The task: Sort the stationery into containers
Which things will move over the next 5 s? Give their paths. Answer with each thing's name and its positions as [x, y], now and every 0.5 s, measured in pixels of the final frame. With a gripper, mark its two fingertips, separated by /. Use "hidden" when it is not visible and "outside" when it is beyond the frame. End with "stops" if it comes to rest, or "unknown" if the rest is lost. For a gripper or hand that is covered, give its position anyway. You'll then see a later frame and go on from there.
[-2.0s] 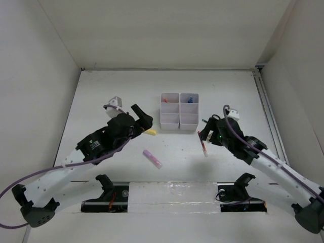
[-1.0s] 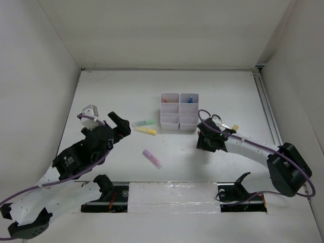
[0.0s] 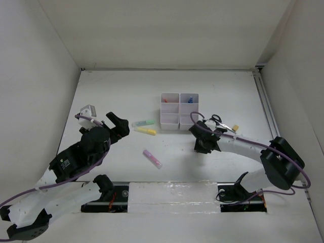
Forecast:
red pen: hidden [186, 141] [180, 137] [172, 132] [168, 133] [167, 131] [166, 113] [169, 95] [171, 92] [172, 97] [174, 100]
robot's left gripper: [109, 129]/[127, 120] [112, 128]/[130, 121] [141, 125]/[159, 122] [146, 124]/[163, 121] [152, 123]/[167, 121] [167, 120]/[168, 120] [164, 106]/[165, 106] [164, 82]/[165, 81] [167, 77]/[168, 76] [167, 83]/[170, 82] [165, 87]/[181, 82]
robot's right gripper: [198, 151]/[199, 151] [189, 148]/[190, 148] [181, 145]/[182, 145] [173, 135]/[174, 135] [169, 139]/[170, 139] [167, 137]/[168, 136] [179, 130]/[192, 125] [195, 135]/[207, 132] [196, 138]/[208, 135] [199, 137]/[211, 134] [202, 126]/[216, 130]

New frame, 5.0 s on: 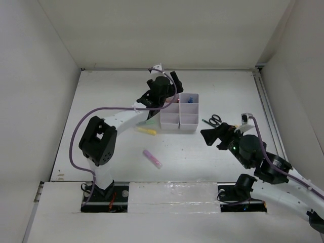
green pen: [214, 127] [214, 127] [214, 127] [214, 127] [214, 127] [214, 126] [213, 127] [213, 121] [213, 115] [211, 107] [200, 106]
robot's left gripper: [165, 87]/[180, 82] [150, 85]/[168, 78] [133, 104]/[151, 96] [132, 108]/[150, 101] [131, 108]/[149, 101] [129, 109]/[147, 102] [129, 105]/[147, 98] [128, 105]/[146, 97] [131, 105]/[149, 99] [149, 100]/[166, 98] [175, 104]/[187, 111]
robot's right gripper: [202, 130]/[216, 132] [220, 110]/[232, 122] [220, 120]/[224, 128] [221, 124]/[224, 132] [220, 127]/[222, 133] [222, 125]/[223, 130] [222, 128]/[222, 130] [222, 129]/[222, 131] [222, 115]/[222, 116] [226, 101]/[227, 103] [206, 95]/[208, 96]

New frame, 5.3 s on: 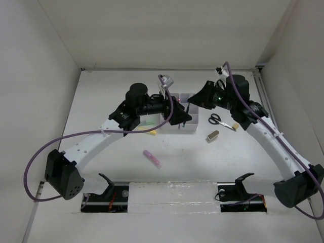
green pen: [187, 110] [181, 110] [174, 106] [169, 99] [166, 94] hidden hidden hidden [168, 101] stops
robot's left gripper: [185, 108]/[192, 117] [186, 113]/[190, 118] [185, 109]/[185, 110] [171, 90]/[172, 90] [163, 80]/[164, 80] [165, 80]/[167, 80] [165, 82]/[171, 80] [156, 73]/[174, 68] [149, 86]/[168, 83] [129, 112]/[148, 107] [123, 122]/[142, 116]
robot's right gripper: [189, 100]/[190, 100] [179, 101]/[180, 101] [175, 99]/[185, 100] [199, 102]/[210, 102] [199, 114]/[211, 114] [201, 117]/[213, 115] [201, 117]/[213, 116] [208, 113]/[223, 120] [218, 114]/[230, 125] [230, 110]/[242, 123] [235, 114]/[244, 124]

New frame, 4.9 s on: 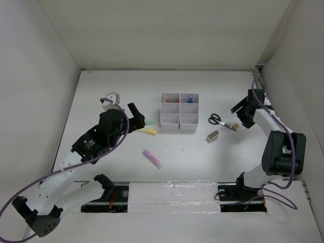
small yellow eraser: [235, 126] [235, 126] [235, 126] [230, 114] [199, 108] [192, 108] [189, 109] [189, 119] [191, 121] hidden hidden
robot's left gripper: [124, 121]/[143, 116] [122, 122]/[141, 116] [123, 121]/[141, 115] [124, 122]/[142, 117] [128, 122]/[146, 118] [130, 123]/[148, 119] [131, 123]/[148, 119] stops
robot's right gripper: [234, 113]/[243, 124] [234, 121]/[240, 128] [236, 124]/[238, 126] [233, 107]/[235, 110] [196, 103]/[199, 103] [189, 105]/[191, 105] [187, 106]/[190, 106] [186, 115]/[189, 115] [188, 116]/[191, 115] [189, 114]/[192, 114] [189, 118]/[192, 117]

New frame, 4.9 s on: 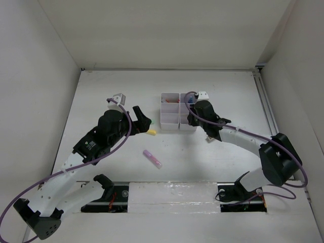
pink and white mini stapler: [213, 136] [213, 136] [213, 136] [213, 136] [213, 136] [213, 136] [213, 136] [211, 135] [207, 132] [196, 130] [187, 134]
robot's left gripper: [133, 123]/[150, 120] [133, 122]/[151, 120] [133, 122]/[151, 120] [133, 122]/[151, 120] [133, 122]/[151, 120] [134, 123]/[151, 120] [134, 122]/[152, 120] [137, 123]/[154, 122] [154, 130]/[167, 132] [169, 131]/[178, 137] [176, 132]/[179, 142]
robot's right gripper: [189, 117]/[192, 117] [189, 118]/[192, 117] [186, 118]/[194, 117] [190, 113]/[200, 114] [208, 126]/[215, 131] [216, 131]/[221, 136] [216, 132]/[220, 135] [214, 132]/[219, 136] [210, 125]/[215, 128] [196, 123]/[199, 123] [186, 130]/[188, 127]

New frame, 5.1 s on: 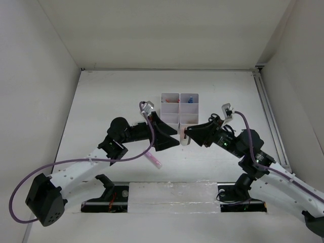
pink and white mini stapler: [185, 136] [180, 135] [179, 136] [179, 136] [178, 128] [172, 119] [175, 113] [175, 112] [173, 114] stops
robot's left gripper: [177, 131]/[179, 141] [179, 134]/[180, 141] [181, 136]/[181, 140] [182, 137]/[182, 139] [180, 130]/[181, 132] [173, 120]/[175, 122] [174, 113]/[177, 115] [172, 109]/[174, 112] [172, 115]/[173, 117] stops
robot's right gripper: [185, 130]/[187, 128] [179, 130]/[181, 127] [177, 130]/[179, 127] [176, 131]/[177, 126] [177, 132]/[182, 123] [189, 123]/[198, 117] [197, 129]/[206, 123] [199, 131]/[209, 125] stops

